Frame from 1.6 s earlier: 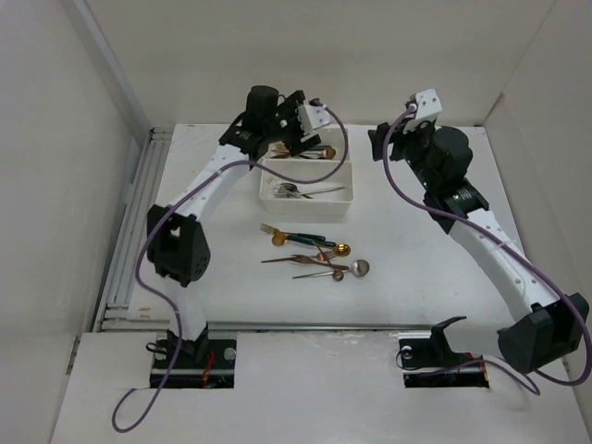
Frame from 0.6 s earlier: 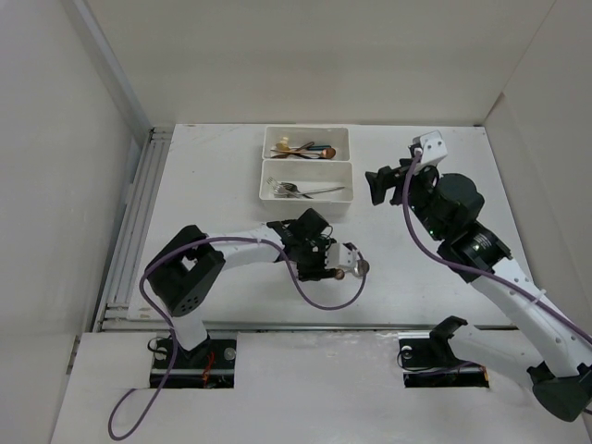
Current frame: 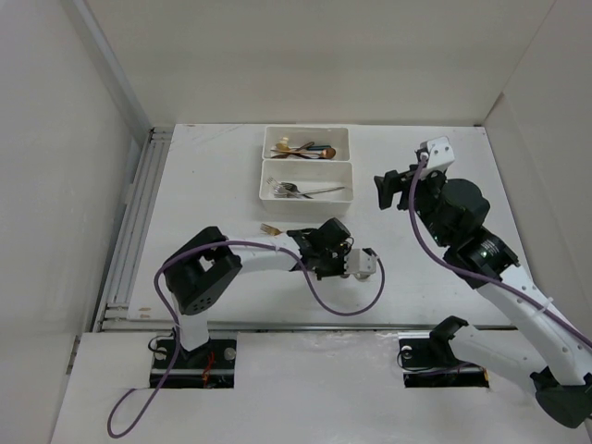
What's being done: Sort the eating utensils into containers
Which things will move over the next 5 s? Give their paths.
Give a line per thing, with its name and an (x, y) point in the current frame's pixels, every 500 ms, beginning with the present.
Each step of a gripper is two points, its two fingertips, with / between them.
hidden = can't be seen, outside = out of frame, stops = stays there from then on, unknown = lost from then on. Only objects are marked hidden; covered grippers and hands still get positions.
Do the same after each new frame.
silver spoon: (331, 271) (333, 265) (333, 242) (332, 205) hidden hidden (304, 146) stops
small copper spoon: hidden hidden (318, 272) (308, 281) (308, 281) (308, 281) (308, 281) (308, 281) (314, 278) (321, 273) hidden
left gripper: (331, 277)/(331, 271) (329, 266)/(329, 261) (326, 243)/(327, 238) (317, 182)/(318, 177) (314, 152)/(311, 129) (316, 188)/(313, 151) (303, 267)/(311, 245) (304, 282)/(312, 271) (315, 282)/(318, 276) (321, 237)/(324, 233) (323, 150)/(323, 144)
right gripper: (383, 208)/(402, 208) (385, 208)/(404, 208) (388, 207)/(407, 207) (389, 195)/(408, 196) (386, 179)/(405, 180) (386, 180)/(404, 180) (387, 192)/(407, 191) (385, 203)/(405, 203) (391, 207)/(410, 208) (394, 198)/(413, 200) (400, 173)/(418, 178)

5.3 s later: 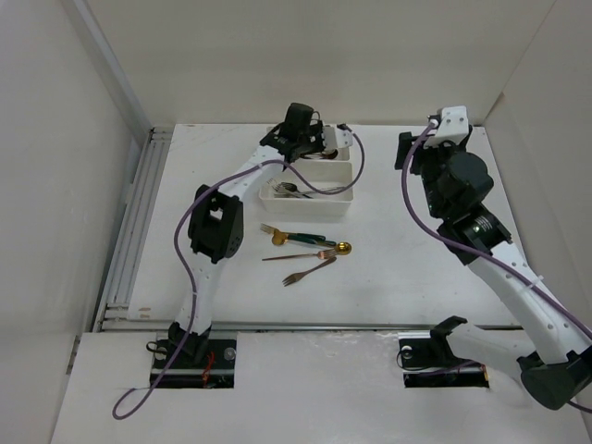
small dark bronze fork: (309, 272) (309, 272) (309, 272) hidden (304, 267) (289, 245) (282, 218) (293, 201) (299, 195) stops
left gripper: (320, 151)/(320, 145) (329, 128)/(305, 94) (231, 105)/(213, 101) (186, 122)/(170, 130) (173, 128)/(157, 136) (168, 127)/(152, 135) (173, 128)/(157, 136) (185, 132)/(169, 139) (250, 164)/(231, 155) (292, 235)/(286, 217) (309, 264)/(309, 247)
right gripper: (398, 168)/(416, 173) (378, 188)/(398, 185) (320, 264)/(330, 246) (300, 285)/(302, 265) (291, 277)/(292, 266) (279, 249)/(280, 243) (272, 219)/(277, 210) (275, 200)/(287, 185) (318, 165)/(330, 161) (355, 182)/(371, 180) (373, 191)/(391, 189)

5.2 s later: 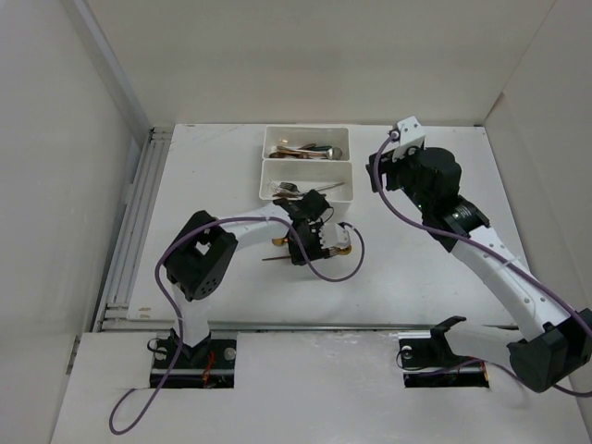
long copper fork: (299, 257) (301, 258) (318, 233) hidden (302, 191) stops
gold spoon with green handle: (319, 244) (323, 247) (337, 240) (333, 253) (338, 258) (339, 258) (339, 258) (338, 247) (350, 183) (312, 111) (312, 146)
gold spoon with green handle: (303, 241) (303, 241) (303, 241) (303, 241) (303, 241) (303, 241) (303, 241) (260, 245) (232, 253) stops
gold fork with green handle: hidden hidden (292, 232) (292, 232) (292, 232) (292, 232) (292, 232) (281, 230) stops
left gripper: (308, 263)/(309, 249) (309, 259)/(309, 255) (320, 231)/(320, 226) (320, 179)/(320, 172) (332, 184)/(330, 164) (288, 110)/(263, 96) (206, 115)/(188, 118) (178, 118)/(161, 126) (172, 118)/(155, 126) (161, 117)/(144, 127) (153, 120)/(136, 130)
right gripper: (375, 191)/(392, 190) (379, 192)/(396, 191) (385, 186)/(403, 185) (387, 179)/(405, 178) (386, 178)/(404, 177) (351, 219)/(372, 218) (333, 265)/(353, 263) (335, 258)/(342, 258) (348, 204)/(354, 203) (308, 127)/(317, 117) (286, 149)/(305, 114)

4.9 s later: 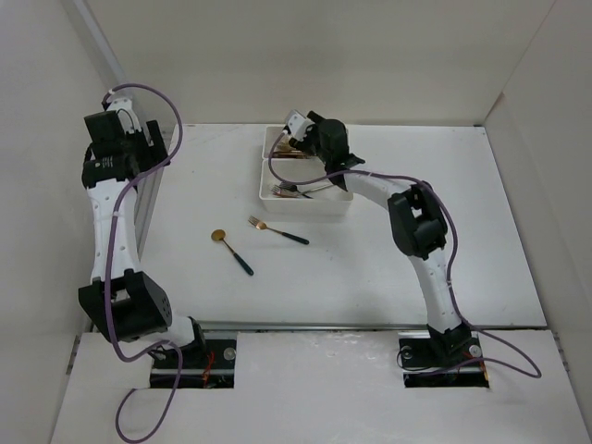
gold fork with green handle: (279, 230) (279, 230) (279, 230) (279, 230) (278, 231) (277, 241) (292, 178) (306, 169) (308, 188) (310, 196) (310, 196)
left gripper: (153, 120)/(136, 130) (154, 120)/(137, 130) (155, 125)/(139, 133) (155, 123)/(138, 132) (151, 123)/(134, 132) (151, 123)/(134, 132) (151, 123)/(134, 132) (151, 123)/(134, 132) (150, 123)/(133, 132) (150, 125)/(134, 135) (152, 132)/(136, 142)
right gripper: (293, 143)/(312, 113) (263, 168)/(284, 117) (279, 242)/(297, 227) (285, 247)/(297, 235) (288, 239)/(291, 233) (279, 244)/(281, 239) (297, 182)/(299, 177) (308, 174)/(310, 169) (305, 187)/(315, 155) (279, 182)/(312, 145) (216, 255)/(237, 245)

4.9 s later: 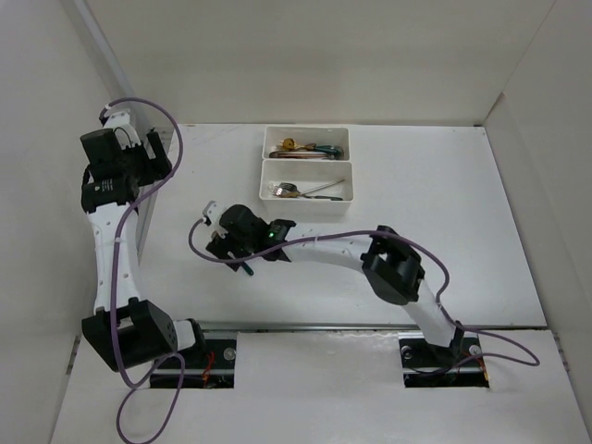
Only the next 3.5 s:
gold spoon with green handle: (232, 253) (228, 257) (259, 170) (295, 127) (302, 146) (305, 151) stops
left gripper: (153, 132)/(136, 142) (151, 132)/(135, 142) (149, 132)/(132, 142) (143, 127)/(127, 137) (135, 128)/(118, 139) (132, 128)/(116, 139) (134, 125)/(117, 137) (139, 131)/(122, 143)
right gripper: (215, 254)/(238, 243) (224, 260)/(233, 253) (261, 181)/(266, 176) (295, 137)/(299, 132) (289, 146)/(304, 115) (398, 118)/(414, 111) (514, 143)/(507, 135) (550, 164)/(534, 151)

